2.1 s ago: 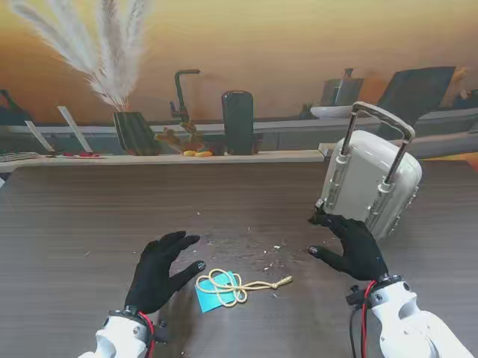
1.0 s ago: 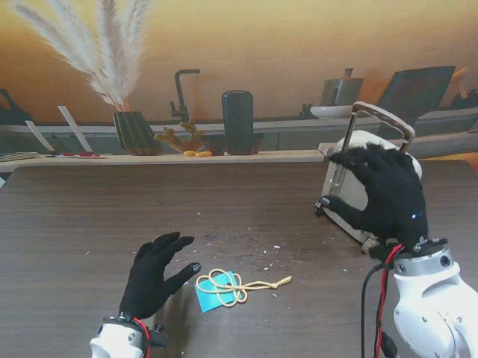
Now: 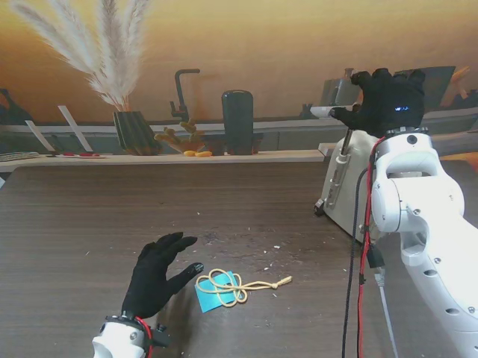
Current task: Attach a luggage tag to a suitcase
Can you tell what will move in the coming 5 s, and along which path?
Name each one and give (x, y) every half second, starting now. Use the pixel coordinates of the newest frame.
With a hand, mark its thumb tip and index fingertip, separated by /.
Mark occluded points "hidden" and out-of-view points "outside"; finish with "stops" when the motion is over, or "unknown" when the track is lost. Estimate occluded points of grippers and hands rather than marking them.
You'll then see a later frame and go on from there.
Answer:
small beige suitcase: (370, 181) (370, 181) (370, 181) (368, 179) (350, 171) (305, 170) (274, 169) (255, 169) (254, 173) (254, 178) (255, 181)
right hand: (331, 113)/(353, 78) (339, 120)/(362, 89) (357, 131)/(364, 97) (363, 124)/(361, 97) (355, 112)/(350, 86) (320, 101)/(313, 76) (274, 98)/(265, 73) (255, 104)/(245, 80) (244, 111)/(232, 85) (247, 123)/(232, 90) (252, 133)/(239, 100)

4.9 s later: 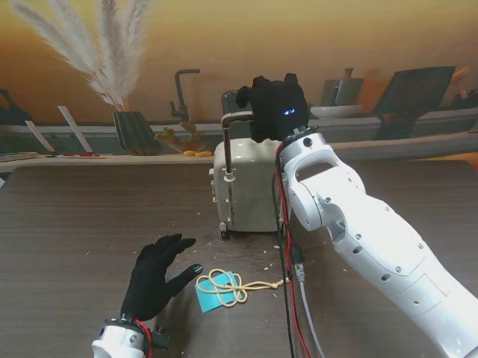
blue luggage tag with cord loop: (229, 289) (229, 289) (229, 289) (229, 289) (229, 289) (229, 289) (229, 289) (229, 289) (229, 290) (236, 291) (249, 288)
left hand: (201, 268)/(195, 241) (202, 269)/(196, 241) (201, 271)/(195, 242) (195, 276)/(187, 247) stops
right hand: (253, 133)/(238, 99) (250, 134)/(242, 99) (263, 143)/(259, 94) (290, 216)/(292, 175) (268, 261)/(266, 228) (261, 280)/(257, 255) (262, 287)/(258, 264) (263, 292)/(259, 271) (265, 291)/(261, 275) (269, 280)/(265, 269) (276, 248)/(273, 238)

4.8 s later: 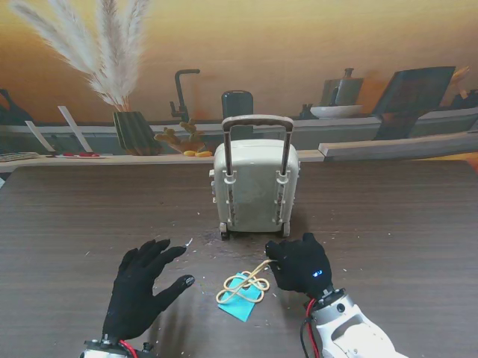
blue luggage tag with cord loop: (245, 292) (255, 281) (257, 271) (273, 254) (275, 239) (270, 235) (270, 237) (269, 238) (269, 238) (266, 228) (260, 205)
left hand: (193, 280)/(185, 248) (197, 278)/(190, 248) (205, 276)/(199, 248) (209, 267)/(203, 241) (225, 258)/(219, 232) (245, 257)/(240, 229) (258, 255)/(254, 228) (266, 250)/(263, 226) (268, 246)/(268, 232) (261, 237)/(262, 230) (251, 215)/(249, 208)
right hand: (271, 264)/(268, 253) (285, 223)/(282, 213) (285, 187)/(282, 175) (284, 151)/(280, 137) (280, 132)/(276, 116) (274, 133)/(269, 117) (269, 139)/(262, 122) (266, 142)/(259, 125) (267, 141)/(260, 124) (277, 130)/(272, 113) (290, 99)/(287, 83)

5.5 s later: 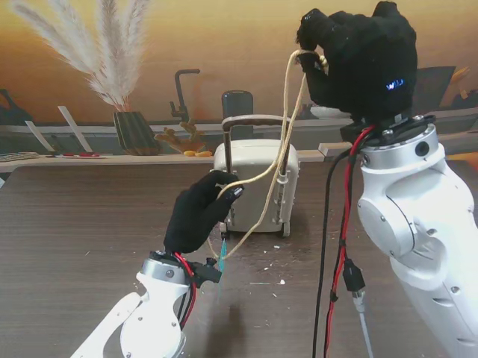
blue luggage tag with cord loop: (253, 177) (247, 162) (241, 152) (238, 155) (236, 169) (236, 175) (236, 177) (238, 186) (237, 195) stops
left hand: (241, 189)/(238, 180) (240, 164)/(236, 154) (238, 144)/(233, 134) (233, 142)/(228, 132) (227, 152)/(223, 142) (225, 157)/(221, 147) (227, 157)/(222, 147) (229, 157)/(223, 147) (223, 156)/(218, 147) (213, 161)/(209, 153) (210, 169)/(207, 163)
right hand: (301, 57)/(300, 41) (289, 23)/(287, 16) (277, 4)/(275, 0) (271, 19)/(269, 10) (270, 45)/(266, 34) (270, 61)/(265, 51) (271, 72)/(266, 60) (270, 76)/(267, 57) (281, 98)/(281, 74) (288, 138)/(289, 114) (271, 167)/(271, 146)

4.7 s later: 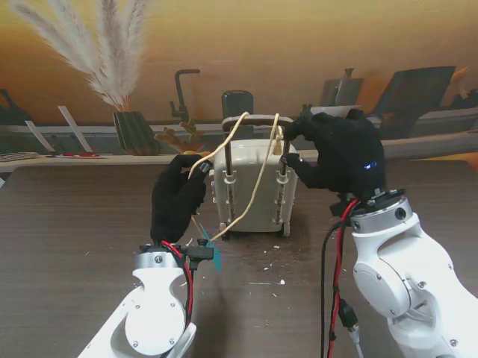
blue luggage tag with cord loop: (235, 196) (236, 196) (238, 197) (242, 197) (244, 198) (247, 198) (252, 196) (253, 197) (253, 199) stops
left hand: (208, 166)/(205, 159) (212, 172)/(208, 166) (218, 175)/(214, 169) (228, 176)/(223, 169) (235, 177)/(230, 170) (241, 179)/(236, 171) (246, 177)/(241, 168) (248, 176)/(243, 168) (251, 177)/(246, 169) (254, 180)/(249, 171) (258, 179)/(252, 168)
right hand: (285, 158)/(286, 135) (259, 173)/(259, 155) (248, 179)/(243, 158) (251, 175)/(250, 146) (254, 172)/(258, 138) (253, 172)/(259, 135) (262, 172)/(270, 134) (262, 171)/(272, 136) (259, 172)/(266, 136) (255, 173)/(259, 132) (256, 171)/(259, 129)

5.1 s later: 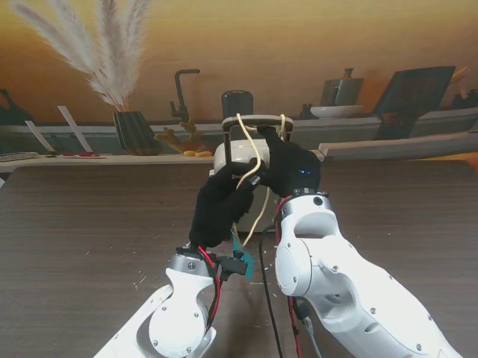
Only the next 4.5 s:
blue luggage tag with cord loop: (255, 201) (256, 198) (257, 199) (258, 201) (258, 202) (258, 197) (258, 189) (264, 192) stops
left hand: (258, 178)/(252, 168) (261, 178)/(254, 167) (264, 178)/(257, 166) (265, 179)/(259, 166) (261, 177)/(255, 166) (255, 182)/(247, 167) (245, 192)/(233, 168) (215, 179)/(199, 150) (220, 172)/(208, 139) (235, 170)/(230, 148)
right hand: (256, 170)/(259, 129) (259, 164)/(264, 125) (257, 162)/(262, 128) (259, 170)/(259, 141) (259, 179)/(261, 157) (257, 184)/(262, 166) (253, 187)/(261, 173) (254, 188)/(262, 176) (253, 190)/(262, 179) (252, 193)/(261, 181)

